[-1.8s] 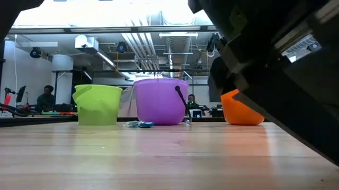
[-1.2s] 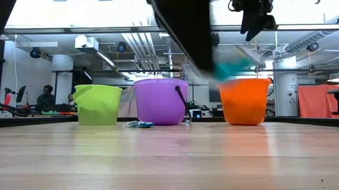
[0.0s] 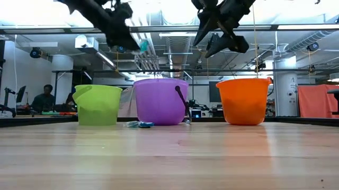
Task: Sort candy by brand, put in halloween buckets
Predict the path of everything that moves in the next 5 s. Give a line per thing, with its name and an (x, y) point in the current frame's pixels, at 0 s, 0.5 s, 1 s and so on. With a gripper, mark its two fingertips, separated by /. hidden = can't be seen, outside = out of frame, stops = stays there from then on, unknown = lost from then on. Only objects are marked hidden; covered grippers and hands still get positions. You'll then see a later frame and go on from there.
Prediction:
blue wrapped candy bar: (146, 125) (146, 125) (146, 125) (147, 124) (149, 122) hidden hidden hidden (130, 22) hidden hidden
robot's left gripper: (139, 50)/(139, 50) (144, 65)/(145, 64) (122, 22)/(122, 15) outside outside (97, 4)/outside outside outside outside (101, 69)/(101, 69) (100, 80)/(102, 79)
robot's right gripper: (195, 44)/(205, 55) (195, 43)/(206, 54) (162, 49)/(175, 63) (136, 107)/(151, 112) (143, 128)/(149, 128) (146, 66)/(146, 67) outside outside outside (151, 3)/(162, 16) (145, 13)/(157, 26)

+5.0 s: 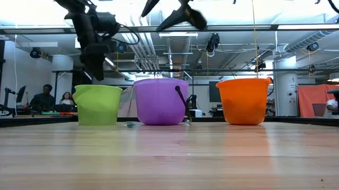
teal candy in clear wrapper: (131, 125) (131, 125) (131, 125) (129, 124) (127, 121) (129, 104) (143, 30) (156, 58) hidden hidden hidden
robot's left gripper: (100, 80)/(102, 79) (98, 39)/(101, 32) (85, 16)/(88, 7) (87, 18)/(90, 9) (92, 25)/(96, 17) (94, 28)/(98, 20) (94, 26)/(97, 18) (94, 27)/(97, 19) (105, 36)/(109, 30) (86, 14)/(91, 5) outside
robot's right gripper: (145, 13)/(157, 26) (123, 72)/(138, 79) (115, 107)/(131, 111) (122, 116)/(138, 117) (126, 129)/(138, 129) (134, 118)/(134, 118) (148, 40)/(148, 40) (161, 60)/(162, 60) (163, 61)/(168, 64) (182, 51)/(183, 53) (185, 48)/(185, 51)

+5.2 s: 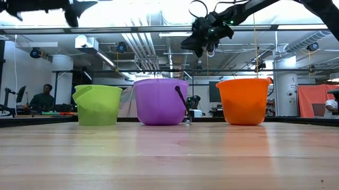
robot's left gripper: (100, 1)/outside (82, 4)/outside (83, 15)/(75, 4) (87, 20)/(79, 10) (88, 21)/(80, 11) (88, 21)/(80, 11) (88, 21)/(80, 11) (86, 33)/(77, 28) (90, 48)/(84, 47) stops
robot's right gripper: (182, 45)/(182, 48) (164, 16)/(164, 19) outside (220, 11)/(212, 17) (300, 9)/(288, 14) (272, 46)/(267, 49) (270, 54)/(265, 57) stops

